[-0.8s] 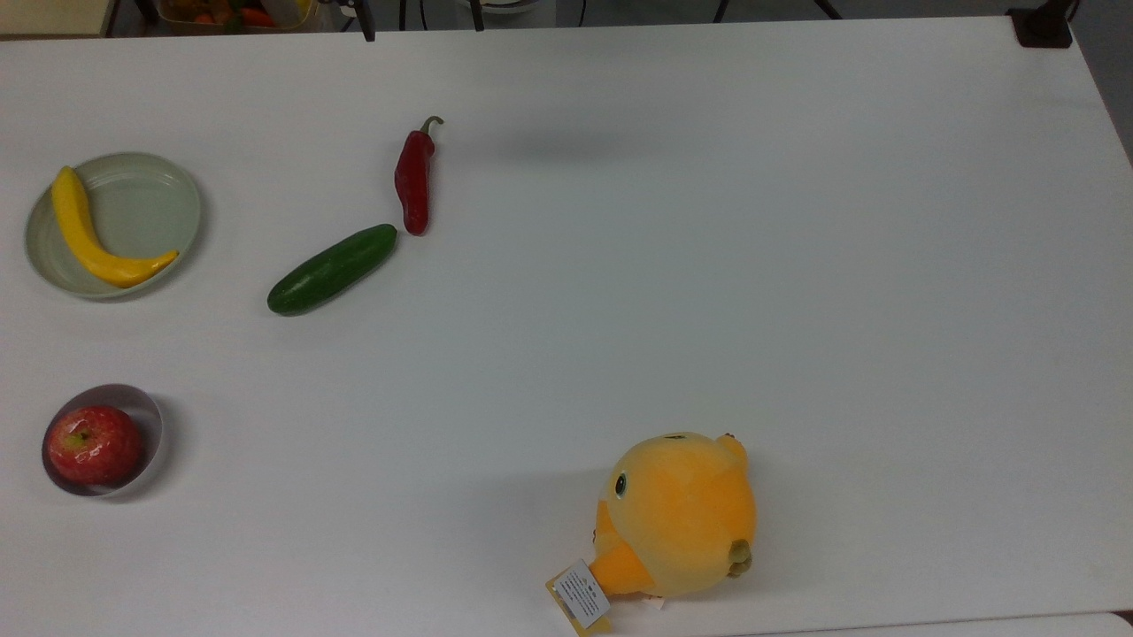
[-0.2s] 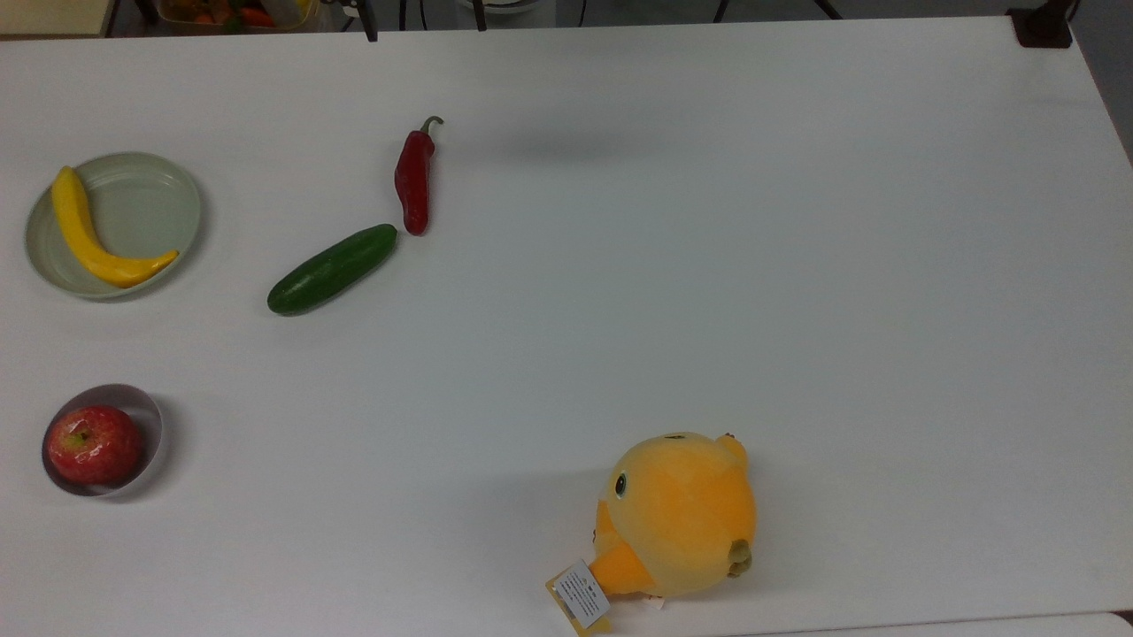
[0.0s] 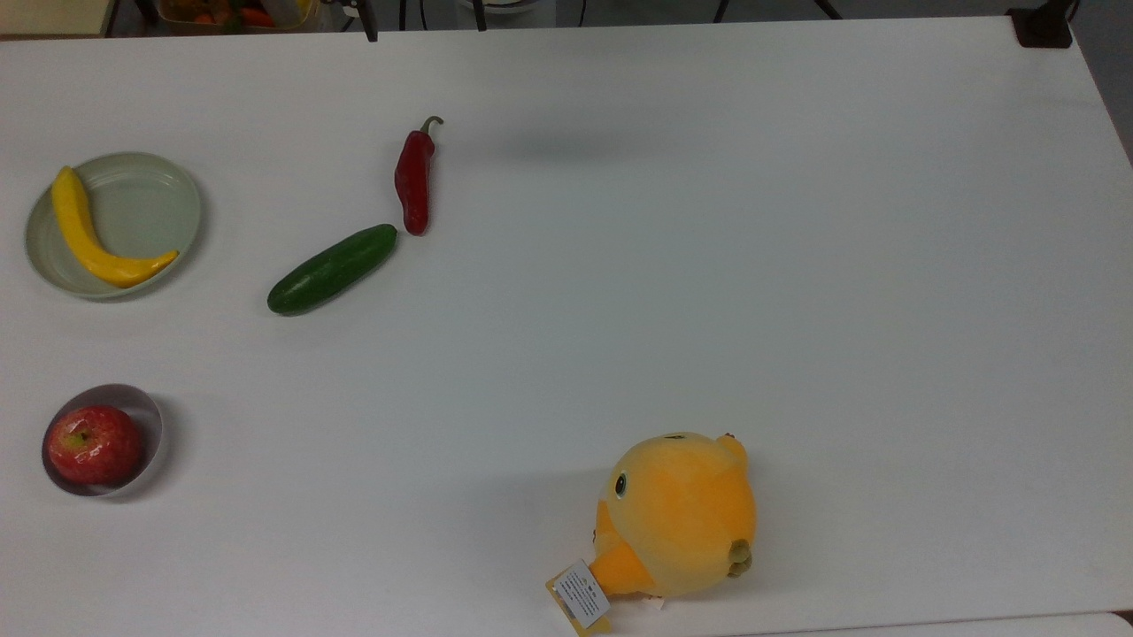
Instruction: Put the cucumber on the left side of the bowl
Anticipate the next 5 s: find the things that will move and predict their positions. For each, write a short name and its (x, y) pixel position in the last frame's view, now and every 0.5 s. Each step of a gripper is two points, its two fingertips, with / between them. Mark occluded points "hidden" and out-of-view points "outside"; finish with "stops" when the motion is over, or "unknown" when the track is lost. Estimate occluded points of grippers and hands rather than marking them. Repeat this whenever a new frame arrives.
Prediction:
green cucumber: (333, 269) (333, 269) (333, 269) (333, 269) (333, 269) (333, 269) (333, 269) (325, 262) (309, 257) (242, 286) (205, 346)
gripper: (374, 34)/(473, 24) (372, 35)/(471, 25) (319, 34)/(417, 28) (239, 122)/(332, 132) (245, 195)/(322, 224) (268, 250)/(333, 286) (280, 260)/(339, 293) (294, 271)/(326, 289) (282, 268)/(315, 287) (224, 276)/(268, 285) (166, 373)/(215, 375)

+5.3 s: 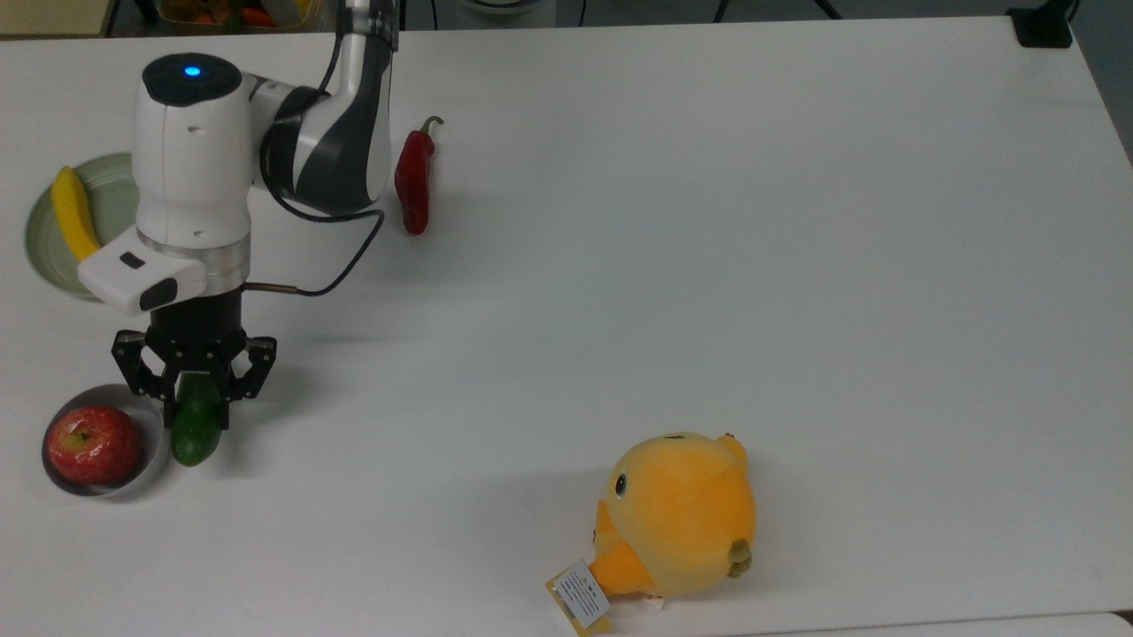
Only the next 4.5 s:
green cucumber: (200, 396) (198, 419) (197, 425) (197, 436) stops
gripper: (173, 420)/(221, 421) (172, 445)/(220, 445) (167, 445)/(223, 445) (150, 443)/(224, 443) (93, 388)/(207, 396) (102, 236)/(221, 252) (239, 59)/(347, 71) outside (430, 1)/(529, 2) (394, 31)/(496, 28)

